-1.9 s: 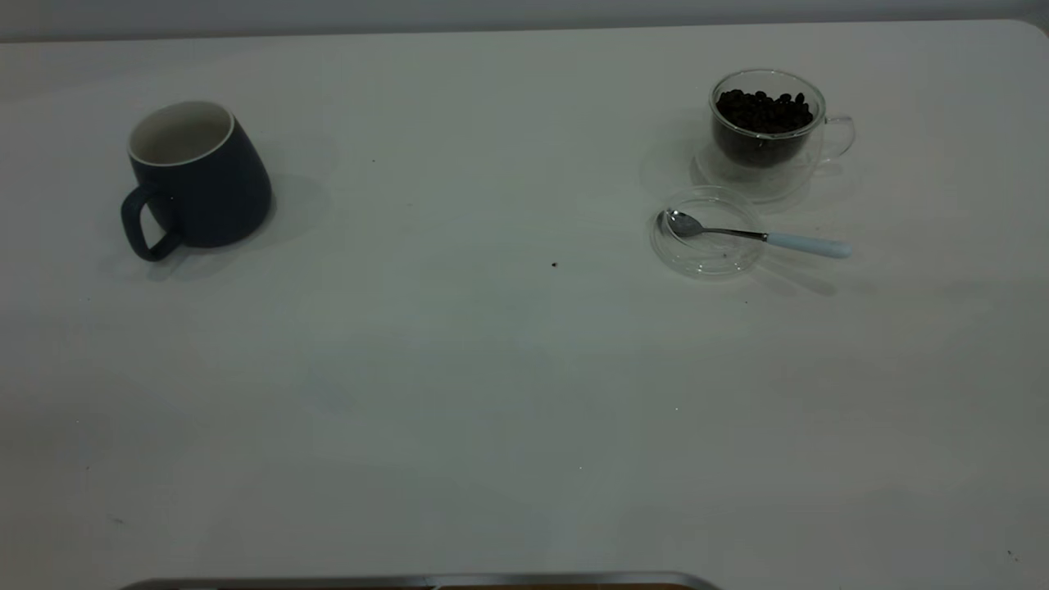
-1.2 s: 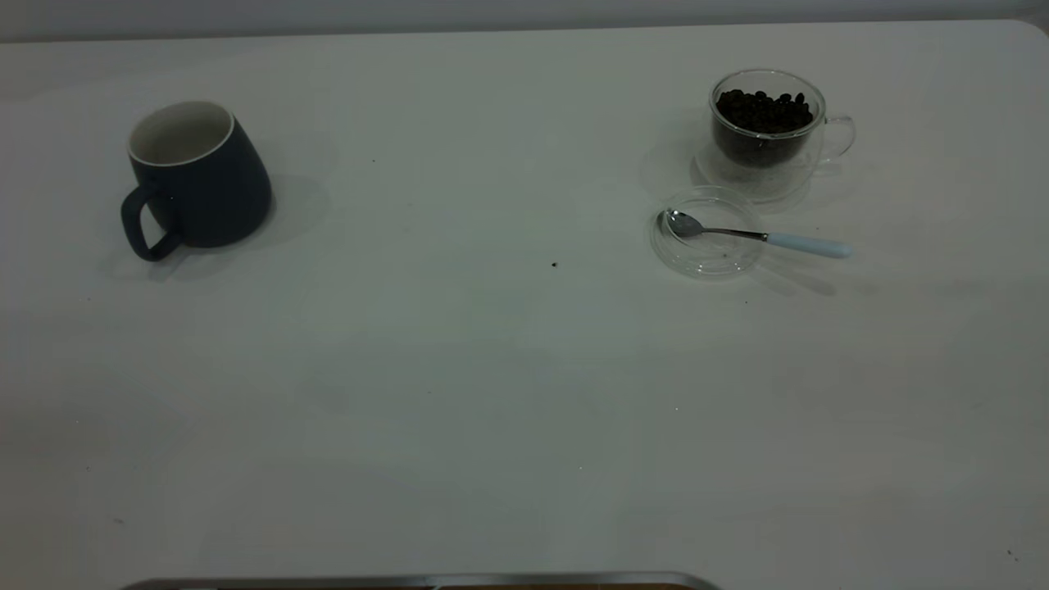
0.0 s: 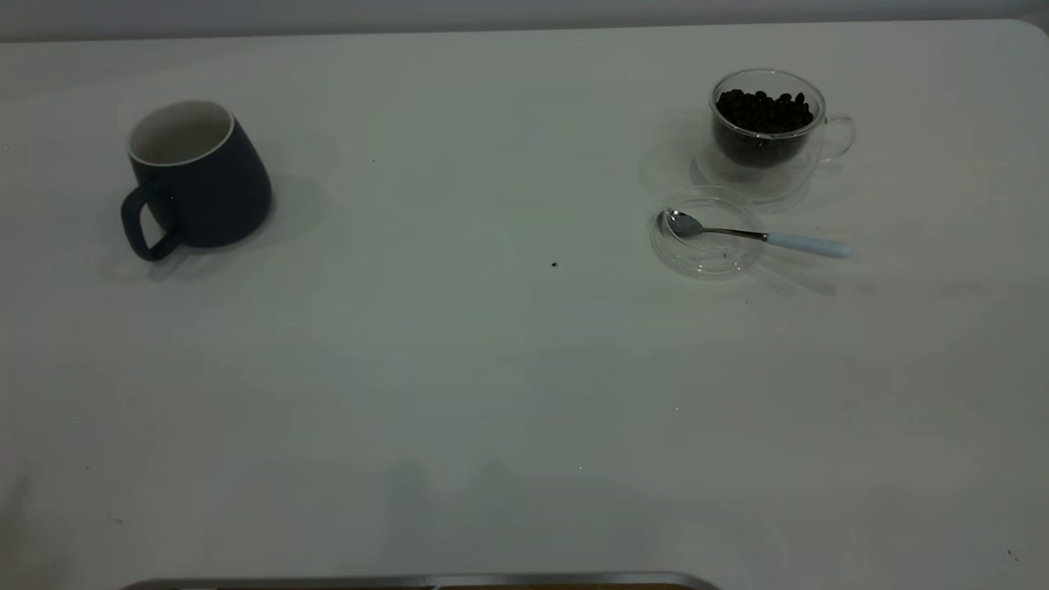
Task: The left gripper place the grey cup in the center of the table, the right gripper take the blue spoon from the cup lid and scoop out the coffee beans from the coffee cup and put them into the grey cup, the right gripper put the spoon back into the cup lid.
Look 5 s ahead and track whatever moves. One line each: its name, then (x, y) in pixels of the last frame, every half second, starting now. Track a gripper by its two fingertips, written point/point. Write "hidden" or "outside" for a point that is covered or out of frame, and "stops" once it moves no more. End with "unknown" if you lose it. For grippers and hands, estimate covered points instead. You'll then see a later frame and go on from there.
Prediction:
dark grey mug: (198, 177) (198, 177) (198, 177) (198, 177) (225, 173) (338, 163) (471, 154) (483, 154) stops
robot's left gripper: outside outside outside/(23, 40) (129, 106)/(126, 158) (176, 141)/(167, 191) (306, 132)/(298, 184) (477, 121)/(478, 178) outside outside outside outside

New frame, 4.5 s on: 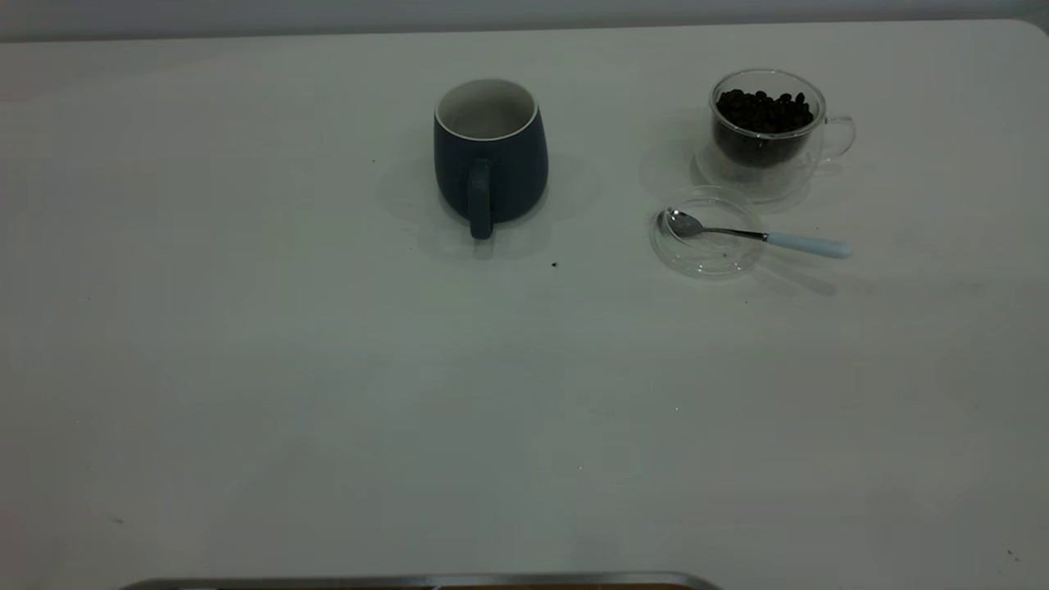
robot's right gripper: outside outside outside outside outside outside outside outside outside (990, 40)/outside (924, 147)/(977, 205)

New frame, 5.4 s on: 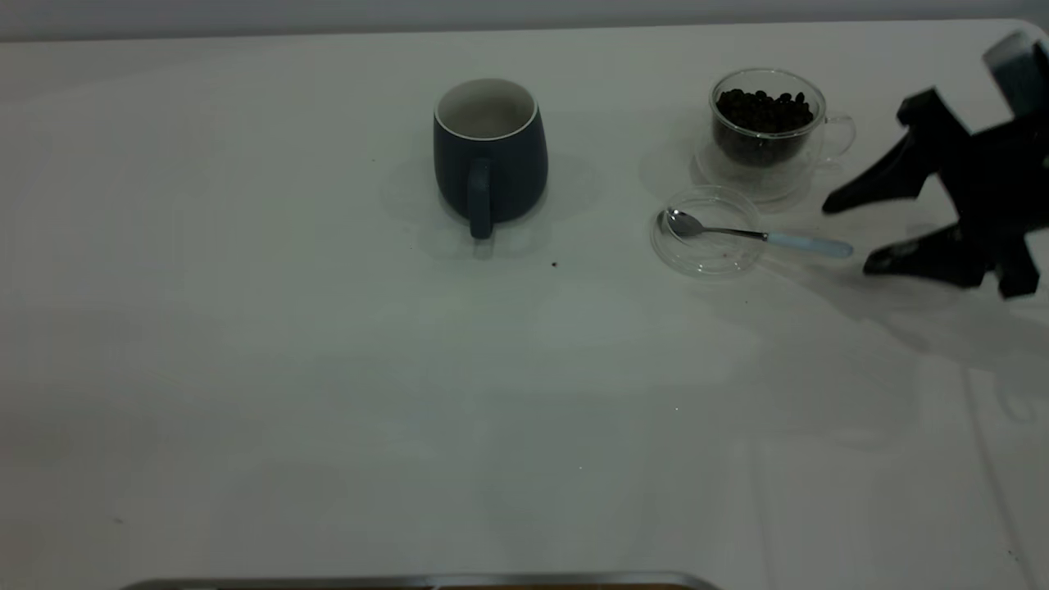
blue-handled spoon: (757, 236) (753, 233) (751, 230) (751, 229) (745, 220) (737, 206) (755, 162) (803, 80) (836, 80) (828, 92) (817, 95)
clear cup lid: (708, 233) (704, 229) (700, 227) (698, 226) (694, 226) stops
robot's right gripper: (859, 192)/(895, 250) (831, 222)/(862, 281) (810, 215)/(841, 272) (805, 198)/(836, 252) (804, 204)/(824, 242) (812, 193)/(816, 204) (833, 161)/(837, 172) (900, 66)/(907, 74) (924, 60)/(933, 64) (882, 77)/(892, 80) (879, 69)/(888, 76)

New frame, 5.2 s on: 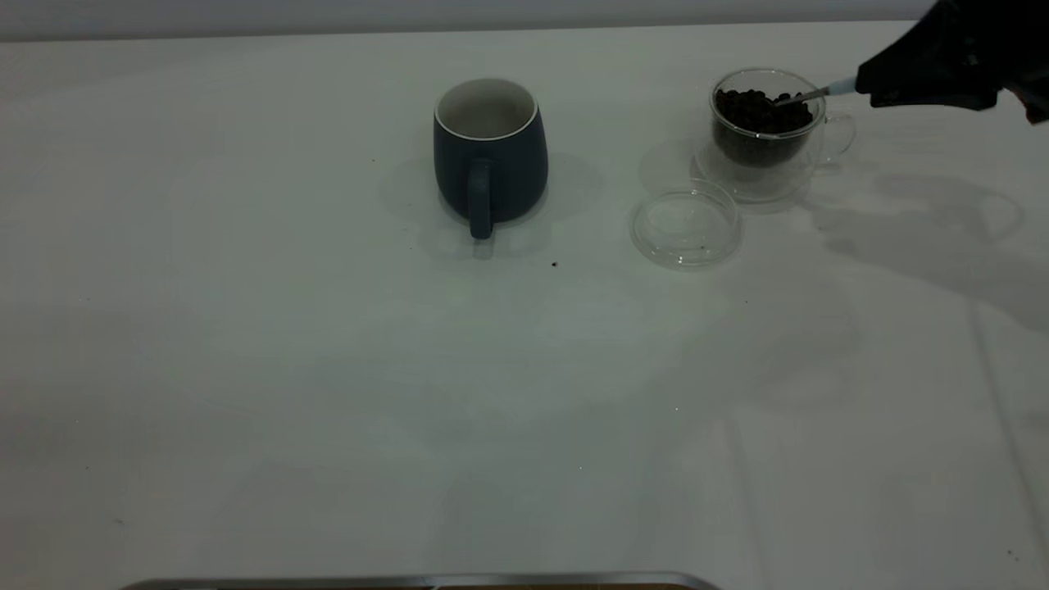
blue-handled spoon: (815, 95) (826, 95) (833, 51) (795, 53) (691, 64) (548, 80) (547, 62) (549, 3) (651, 92) (756, 188) (751, 206)
robot's right gripper: (892, 73)/(900, 82) (919, 89)/(922, 100) (931, 56)/(932, 68) (907, 55)/(907, 67) (772, 67)/(773, 79) (638, 61)/(642, 72) (641, 60)/(647, 63) outside (847, 43)/(850, 54) (862, 181)/(865, 192) (841, 207)/(845, 217)

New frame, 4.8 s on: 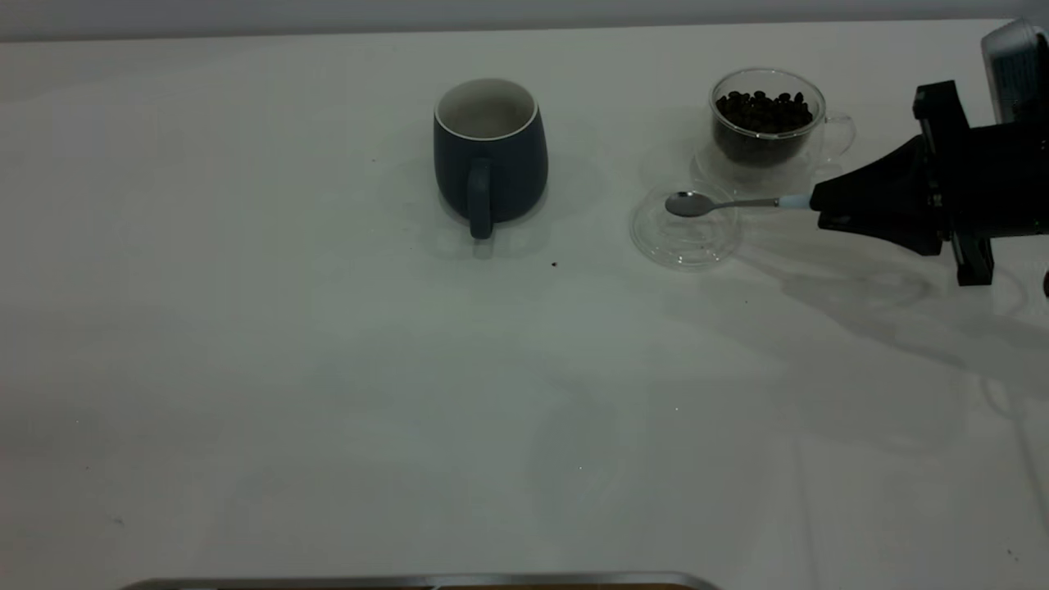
blue-handled spoon: (756, 203) (743, 211) (733, 216) (732, 222) stops
robot's right gripper: (847, 198)/(851, 208) (828, 207)/(831, 217) (801, 205)/(809, 225) (790, 174)/(814, 240) (857, 223)/(878, 299) (974, 96)/(982, 183) outside outside outside outside outside

